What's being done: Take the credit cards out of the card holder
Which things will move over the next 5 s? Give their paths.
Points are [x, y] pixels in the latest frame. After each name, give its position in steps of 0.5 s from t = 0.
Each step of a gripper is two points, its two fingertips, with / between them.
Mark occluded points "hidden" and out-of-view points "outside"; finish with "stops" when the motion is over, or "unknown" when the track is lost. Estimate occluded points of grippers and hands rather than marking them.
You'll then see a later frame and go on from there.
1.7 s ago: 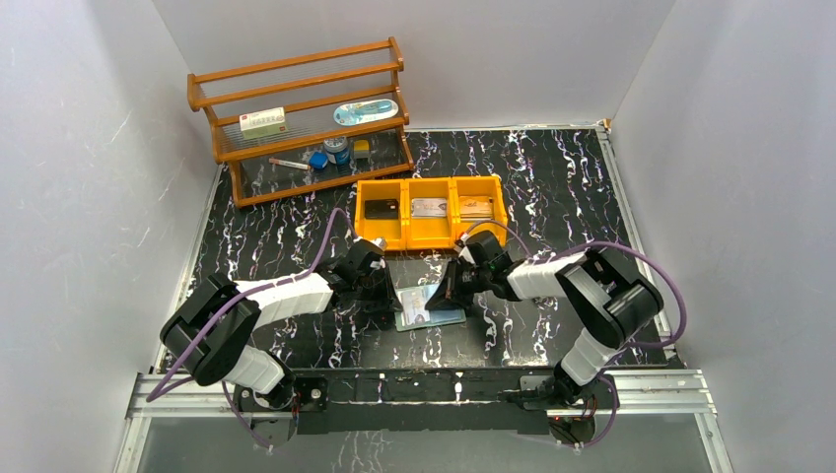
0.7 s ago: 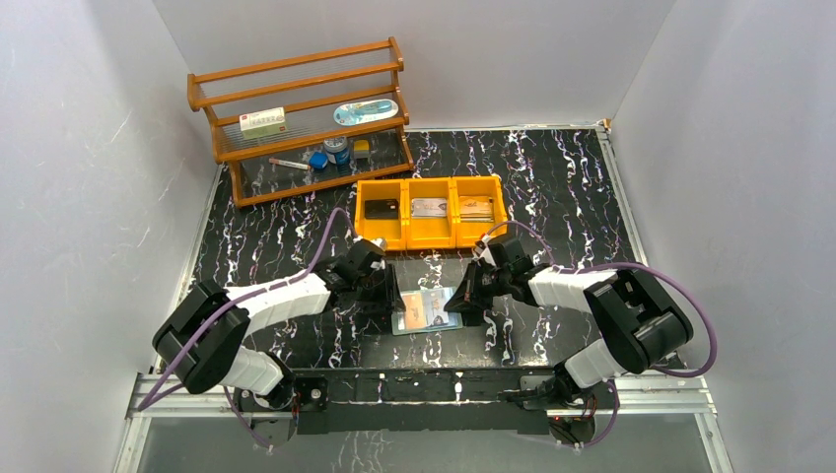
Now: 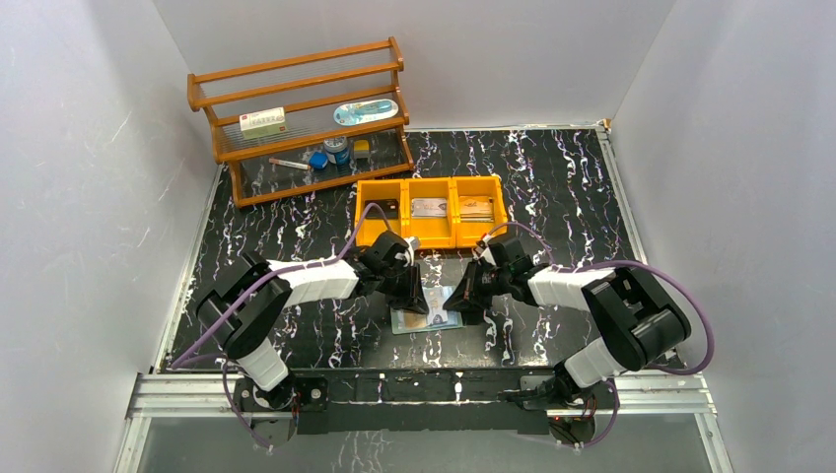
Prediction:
silver credit card: [438, 307] [435, 306] [444, 302] [443, 291] [437, 265] [441, 213] hidden hidden hidden [427, 208] [427, 208]
robot's left gripper: [424, 311]/[428, 311] [425, 312]/[428, 312] [419, 312]/[421, 312] [409, 306]/[417, 306] [360, 289]/[382, 283] [337, 296]/[367, 285] [325, 301]/[358, 288] stops
robot's right gripper: [444, 306]/[444, 306] [437, 306]/[438, 306] [445, 300]/[445, 300] [443, 291]/[443, 291] [435, 275]/[435, 275] [439, 200]/[439, 200] [436, 202]/[436, 202] [429, 200]/[429, 200] [427, 199]/[427, 197] [427, 208]/[428, 198] [418, 206]/[430, 196]

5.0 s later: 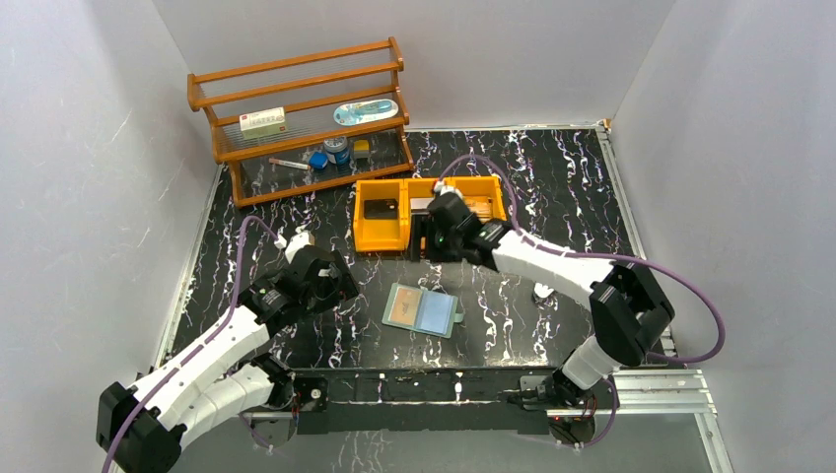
green card holder: [421, 311] [421, 311] [421, 311] [421, 311] [421, 310] [429, 310] [432, 310] [434, 310] [434, 310] [434, 310] [440, 313]
orange credit card: [405, 306] [405, 306] [405, 306] [405, 307] [408, 307] [417, 307] [418, 309] [418, 310] [418, 310] [419, 309] [427, 311]
robot's left gripper: [323, 301]/[357, 285] [316, 302]/[349, 284] [315, 304]/[348, 284] [314, 303]/[346, 283] [326, 299]/[359, 282] [345, 297]/[377, 284] [361, 301]/[390, 291] [360, 301]/[386, 291] [347, 300]/[374, 288] [346, 302]/[373, 290] [355, 303]/[383, 293]
robot's right gripper: [406, 256]/[432, 256] [390, 299]/[422, 298] [392, 304]/[421, 302] [394, 305]/[415, 303] [401, 301]/[417, 303] [410, 302]/[428, 305] [425, 300]/[441, 303] [406, 300]/[434, 302] [407, 309]/[431, 308] [410, 305]/[423, 307] [420, 306]/[433, 310]

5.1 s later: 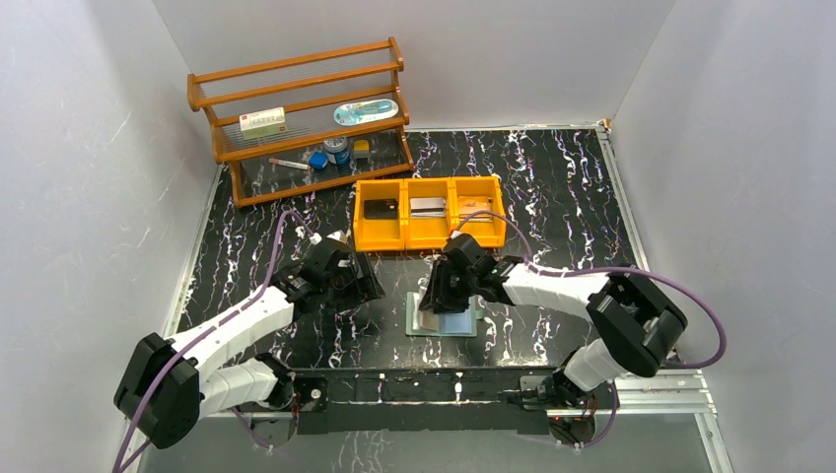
green card holder: [441, 314] [454, 314] [461, 316] [462, 319] [461, 319] [447, 309] [436, 307] [430, 307] stops
orange credit card: [428, 311] [443, 310] [450, 311] [452, 314] [452, 314] [448, 306] [441, 304] stops
robot's left gripper: [355, 303]/[383, 293] [359, 301]/[386, 291] [390, 294]/[415, 288] [413, 305]/[434, 300] [433, 314]/[441, 312] [422, 306]/[424, 306] [410, 306]/[412, 305] [393, 305]/[407, 303] [405, 285]/[425, 282] [411, 309]/[429, 303] [422, 307]/[431, 303]
robot's right gripper: [421, 306]/[433, 310] [437, 302]/[448, 306] [445, 304]/[454, 308] [447, 305]/[455, 310] [447, 305]/[455, 309] [448, 301]/[460, 307] [453, 305]/[464, 310] [436, 296]/[447, 300] [439, 305]/[448, 308] stops

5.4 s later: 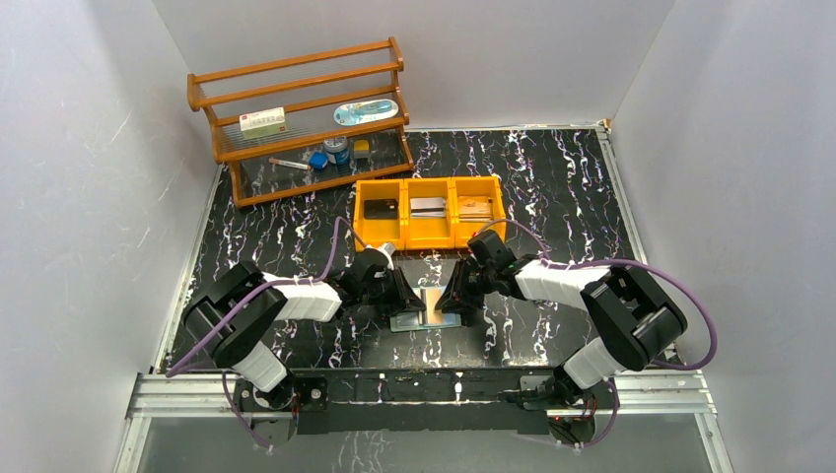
orange credit card: [434, 306] [430, 306] [419, 306] [415, 304] [412, 300] [409, 296] [404, 280] [408, 269] [411, 267] [425, 247] [457, 215]
robot's left gripper: [422, 308]/[425, 306] [420, 307]/[422, 306] [409, 307]/[410, 306] [409, 306]/[411, 306] [415, 310]/[418, 310] [407, 298]/[409, 297] [400, 281]/[401, 281] [404, 268]/[405, 268] [408, 268]/[408, 268] [386, 269]/[405, 264] [358, 274]/[388, 266]
robot's right gripper: [437, 307]/[443, 310] [439, 308]/[443, 310] [438, 306]/[444, 308] [427, 302]/[435, 305] [426, 309]/[431, 311] [431, 302]/[441, 305] [428, 264]/[448, 270] [413, 263]/[421, 267] [415, 263]/[415, 263] [428, 250]/[428, 250] [479, 199]/[479, 199]

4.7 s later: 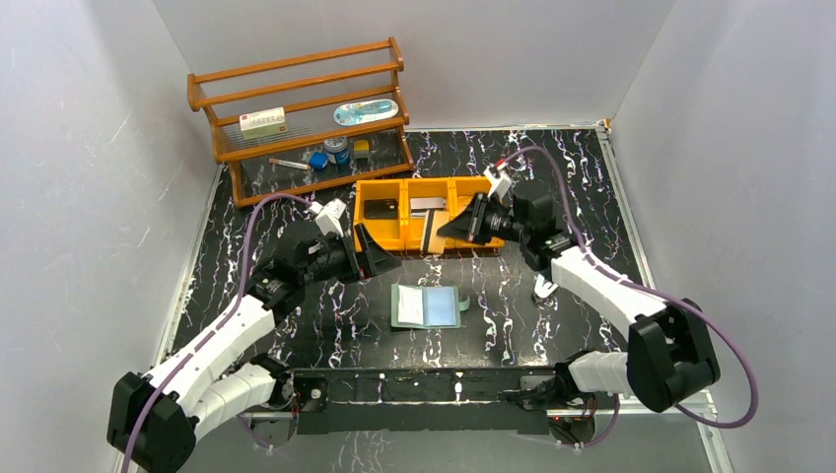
orange credit card: [435, 231] [476, 201] stops
robot's left gripper: [377, 268]/[400, 261] [355, 274]/[385, 266] [350, 277]/[382, 269] [351, 277]/[382, 269] [351, 278]/[382, 269] [355, 280]/[385, 271] [368, 294]/[394, 285] [368, 292]/[393, 283] [354, 287]/[381, 276] [350, 289]/[379, 277] [302, 254]/[339, 236]
robot's right gripper: [439, 230]/[439, 230] [479, 200]/[479, 200] [479, 193]/[479, 193] [478, 192]/[478, 192] [477, 202]/[479, 198] [466, 188]/[477, 176] [421, 289]/[447, 289] [427, 302]/[458, 301] [431, 309]/[454, 307] [423, 307]/[451, 305] [455, 220]/[493, 223]

